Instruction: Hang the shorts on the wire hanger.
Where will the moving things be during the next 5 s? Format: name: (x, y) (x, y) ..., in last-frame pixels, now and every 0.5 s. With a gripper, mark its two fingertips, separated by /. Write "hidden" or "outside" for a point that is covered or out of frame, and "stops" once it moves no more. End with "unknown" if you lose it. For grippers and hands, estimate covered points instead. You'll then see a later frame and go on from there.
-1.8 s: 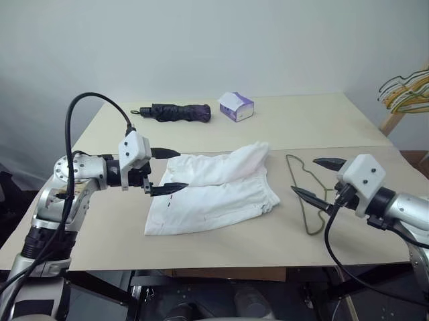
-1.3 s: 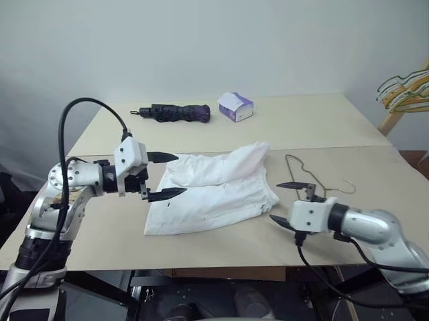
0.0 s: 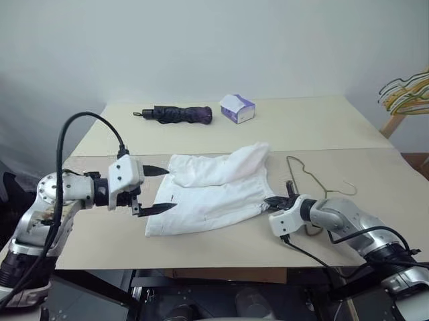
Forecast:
white shorts: (212, 190) (213, 190) (217, 189) (218, 187) (214, 200) (214, 170) (219, 95) (217, 142) (215, 169) (213, 195) (212, 213)
green wire hanger: (316, 193) (318, 194) (321, 196) (321, 196) (317, 194) (317, 194) (314, 190) (306, 184) (309, 187) (312, 190) (315, 192)
left gripper: (170, 173)/(178, 204) (157, 209)/(151, 242) (159, 213)/(155, 228) (163, 206)/(163, 208) (157, 213)/(157, 216) (154, 156)/(154, 159) (172, 68)/(172, 70) (182, 151)/(182, 153) (173, 192)/(172, 195) (164, 233)/(163, 236) (153, 228)/(151, 245)
right gripper: (263, 200)/(266, 205) (262, 202)/(264, 206) (261, 202)/(263, 206) (261, 202)/(263, 205) (265, 213)/(267, 217) (274, 150)/(274, 154) (277, 60)/(275, 63) (266, 141)/(265, 145) (271, 175)/(271, 181) (275, 208)/(277, 218) (293, 215)/(291, 235)

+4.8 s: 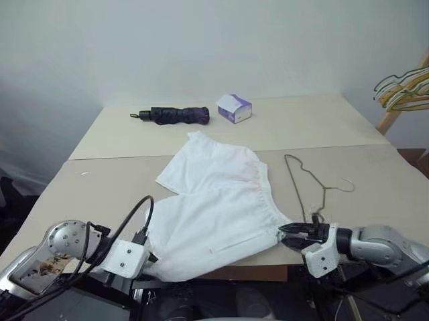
white shorts: (212, 211) (212, 216) (210, 216) (214, 215) (207, 216) (197, 221) (194, 223) (194, 223) (199, 219) stops
green wire hanger: (314, 191) (317, 193) (314, 192) (311, 194) (294, 138) (262, 120) (250, 121) (238, 129) (241, 158) (241, 163) (250, 171)
left gripper: (158, 258)/(158, 261) (144, 183)/(142, 221) (186, 161)/(190, 195) (194, 158)/(200, 192) (204, 125)/(217, 152) (214, 132)/(226, 156) (215, 155)/(218, 162) (204, 158)/(205, 160) (202, 171)/(202, 174) (202, 173)/(202, 176) (200, 168)/(200, 183)
right gripper: (278, 228)/(281, 239) (314, 197)/(306, 227) (320, 209)/(308, 221) (321, 223)/(319, 225) (324, 155)/(322, 158) (301, 124)/(299, 128) (289, 121)/(287, 125) (289, 138)/(285, 156) (275, 158)/(272, 186) (267, 173)/(266, 182) (275, 188)/(274, 192)

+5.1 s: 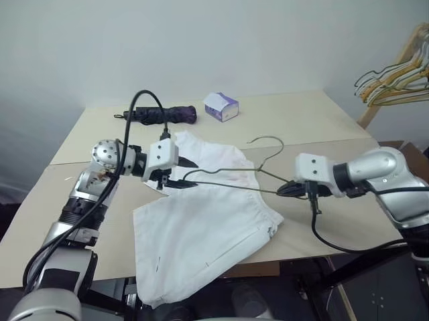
white shorts: (201, 218) (204, 217) (207, 216) (211, 215) (214, 215) (217, 214) (219, 213) (217, 214) (219, 213) (223, 207) (227, 198)
green wire hanger: (252, 173) (284, 186) (314, 198) (315, 198) (318, 199) (318, 195) (304, 184) (298, 187) (288, 182) (288, 164) (286, 138)
left gripper: (199, 167)/(199, 185) (189, 160)/(192, 187) (186, 165)/(191, 197) (184, 168)/(189, 200) (182, 170)/(188, 202) (182, 171)/(188, 203) (183, 171)/(188, 204) (182, 173)/(188, 205) (181, 174)/(188, 207) (181, 171)/(188, 204) (182, 165)/(188, 199)
right gripper: (277, 191)/(276, 195) (294, 210)/(294, 213) (309, 227)/(309, 230) (313, 229)/(313, 231) (318, 230)/(318, 232) (319, 226)/(319, 229) (307, 213)/(307, 215) (309, 215)/(309, 218) (300, 211)/(300, 214) (297, 193)/(298, 195) (296, 169)/(296, 171)

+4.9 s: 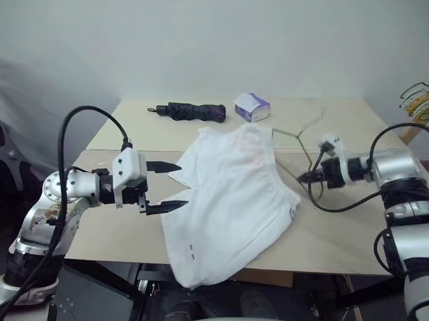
white shorts: (227, 201) (217, 204) (206, 211) (204, 216) (204, 218) (202, 216) (201, 215) (204, 216) (211, 216) (216, 216) (222, 213)
green wire hanger: (289, 149) (270, 149) (251, 162) (250, 162) (250, 165) (243, 148) (244, 139) (240, 144) (229, 155) (221, 162) (224, 163)
left gripper: (182, 169)/(189, 201) (191, 156)/(193, 189) (202, 145)/(198, 177) (204, 166)/(204, 174) (204, 170)/(206, 173) (198, 167)/(199, 170) (199, 165)/(200, 168) (196, 168)/(197, 171) (189, 174)/(190, 177) (183, 177)/(185, 180) (186, 178)/(187, 181)
right gripper: (296, 178)/(297, 181) (289, 175)/(289, 178) (282, 183)/(281, 186) (282, 184)/(281, 188) (283, 185)/(281, 192) (334, 175)/(317, 194) (288, 194)/(277, 203) (257, 196)/(257, 198) (269, 190)/(269, 192) (278, 185)/(276, 190) (278, 187)/(268, 198)

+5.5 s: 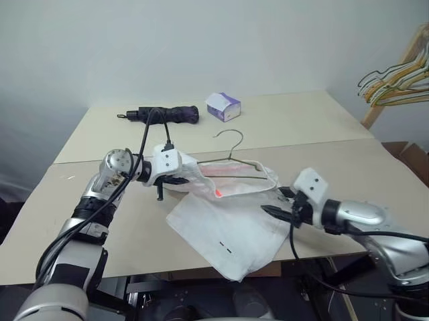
white shorts: (228, 211) (231, 210) (235, 209) (235, 209) (243, 213) (295, 196) (347, 179) (374, 186) (384, 201) (390, 208) (391, 212)
green wire hanger: (228, 165) (231, 164) (234, 162) (235, 161) (253, 162) (330, 144) (407, 125) hidden hidden hidden hidden
left gripper: (188, 179)/(189, 182) (190, 177)/(191, 180) (193, 175)/(194, 179) (194, 175)/(196, 179) (192, 140)/(196, 160) (207, 105)/(218, 126) (222, 70)/(240, 92) (225, 63)/(245, 87) (224, 66)/(244, 92) (223, 67)/(242, 95) (223, 70)/(241, 99)
right gripper: (278, 188)/(261, 207) (278, 173)/(267, 197) (267, 162)/(263, 189) (262, 179)/(262, 182) (279, 193)/(279, 196) (330, 173)/(330, 180) (382, 152)/(381, 164) outside outside outside outside

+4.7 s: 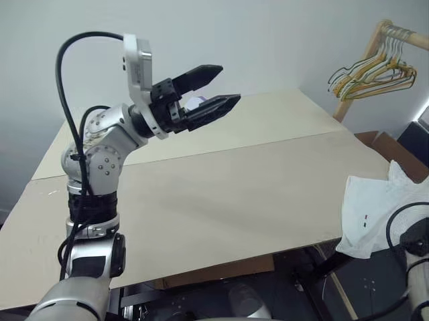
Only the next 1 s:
left gripper: (223, 68)/(241, 96) (224, 73)/(241, 102) (224, 76)/(240, 106)

